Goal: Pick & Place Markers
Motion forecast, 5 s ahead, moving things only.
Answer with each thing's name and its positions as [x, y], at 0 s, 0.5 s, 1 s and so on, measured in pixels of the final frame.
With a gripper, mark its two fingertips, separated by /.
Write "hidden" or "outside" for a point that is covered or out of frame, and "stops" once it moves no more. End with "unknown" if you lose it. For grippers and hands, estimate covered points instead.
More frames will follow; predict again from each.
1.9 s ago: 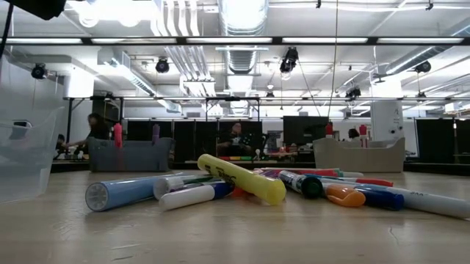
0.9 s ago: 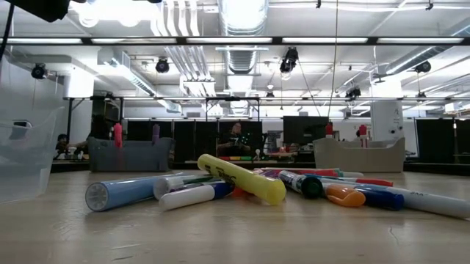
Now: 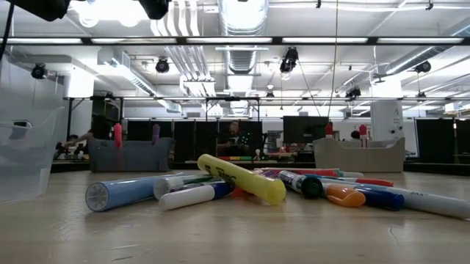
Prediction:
slim yellow highlighter: hidden hidden hidden [205, 4] [203, 6] [203, 5] [203, 6] [203, 6] [201, 7] [199, 7] [192, 13]
robot's left gripper: outside [181, 6]/outside outside outside outside outside outside outside outside outside outside
robot's right gripper: outside outside outside [196, 3]/[197, 10] [196, 3]/[197, 10] [196, 3]/[197, 9] [196, 4]/[198, 11] [197, 6]/[198, 13] [191, 8]/[192, 15] stops

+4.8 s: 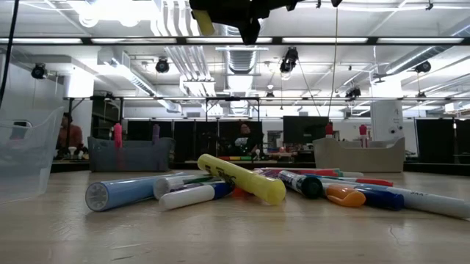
slim yellow highlighter: [198, 7] [184, 22] [171, 37] [158, 54] [147, 81] [142, 101] [141, 117] [142, 123] [139, 129] [139, 135] [137, 140]
robot's left gripper: outside outside [165, 0]/outside [158, 32]/[159, 28] [149, 64]/[151, 62] [141, 85]/[144, 84] [138, 100]/[142, 99] [139, 105]/[143, 104] [138, 111]/[142, 110] [133, 120]/[137, 120] [134, 125]/[138, 125]
robot's right gripper: [191, 6]/[192, 13] [190, 4]/[192, 14] [192, 0]/[196, 18] [194, 2]/[198, 20] stops

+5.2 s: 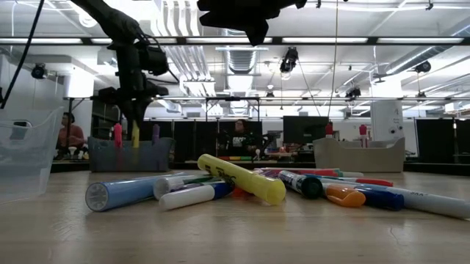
robot's left gripper: [133, 126]/[137, 125] [134, 126]/[138, 125] [136, 125]/[140, 125] [135, 130]/[139, 130] [135, 130]/[139, 130] [134, 131]/[139, 130] [132, 131]/[140, 130] [135, 125]/[143, 124] [132, 113]/[140, 113] [132, 94]/[139, 92] [148, 46]/[153, 40]

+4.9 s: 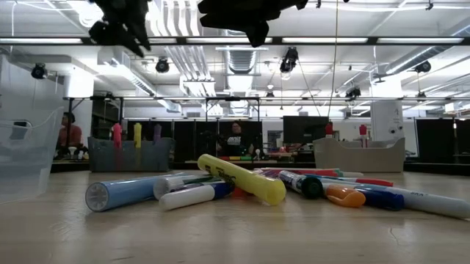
yellow highlighter with black lettering: [242, 179] [242, 179] [242, 179] [242, 179] [242, 179] [242, 179] [242, 179] [242, 179] [250, 170] [258, 162] [252, 131]
robot's left gripper: [143, 56]/[148, 51] [163, 19]/[165, 7] outside outside [179, 5]/outside [199, 47]/[190, 35] [218, 95]/[208, 92] [216, 144]/[203, 146] [213, 160]/[199, 163] [210, 158]/[204, 160] [214, 118]/[208, 117]
robot's right gripper: [199, 11]/[201, 23] [203, 8]/[204, 20] [211, 16]/[213, 27] [222, 13]/[223, 26] [265, 29]/[265, 45] [307, 76]/[307, 90] [334, 107]/[333, 119] [330, 108]/[330, 120] [329, 108]/[329, 120] [325, 109]/[325, 120] [314, 94]/[314, 105]

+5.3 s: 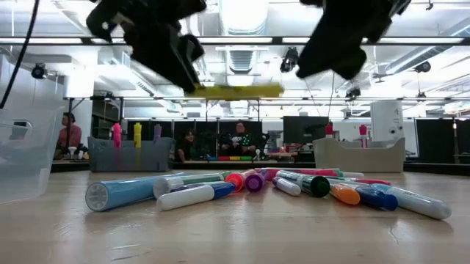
yellow highlighter with black lettering: [235, 92] [200, 0] hidden hidden hidden hidden hidden hidden hidden hidden hidden
robot's left gripper: [195, 88]/[190, 87] [192, 3]/outside outside outside outside outside outside outside outside outside outside
robot's right gripper: [300, 65]/[299, 75] [264, 10]/[265, 18] outside outside outside outside outside outside outside outside outside

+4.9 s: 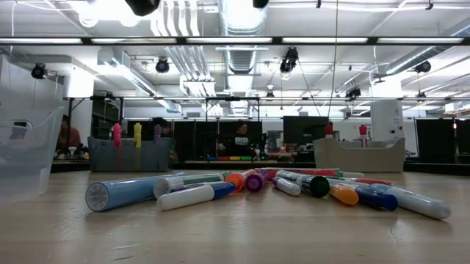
yellow highlighter with black lettering: hidden hidden hidden [214, 41] [213, 37] [211, 32] [210, 30] [209, 29] [209, 27] hidden hidden
white marker with blue cap: [197, 196] [197, 196] [197, 196] [197, 196] [197, 196] [197, 196] [197, 196] [197, 196] [197, 196] [205, 196] [215, 197]
robot's left gripper: outside outside outside [196, 14]/outside [196, 18]/outside [192, 17]/outside [195, 16]/outside [195, 17]/outside [195, 14]/outside [195, 12]/[195, 1] [191, 15]/[190, 4]
robot's right gripper: outside outside/[215, 6] [216, 33]/[217, 39] [206, 51]/[208, 56] [205, 47]/[206, 53] [200, 38]/[201, 43] [200, 36]/[201, 42] [199, 35]/[200, 41] [198, 33]/[200, 39] [195, 26]/[197, 35] [201, 40]/[206, 54]

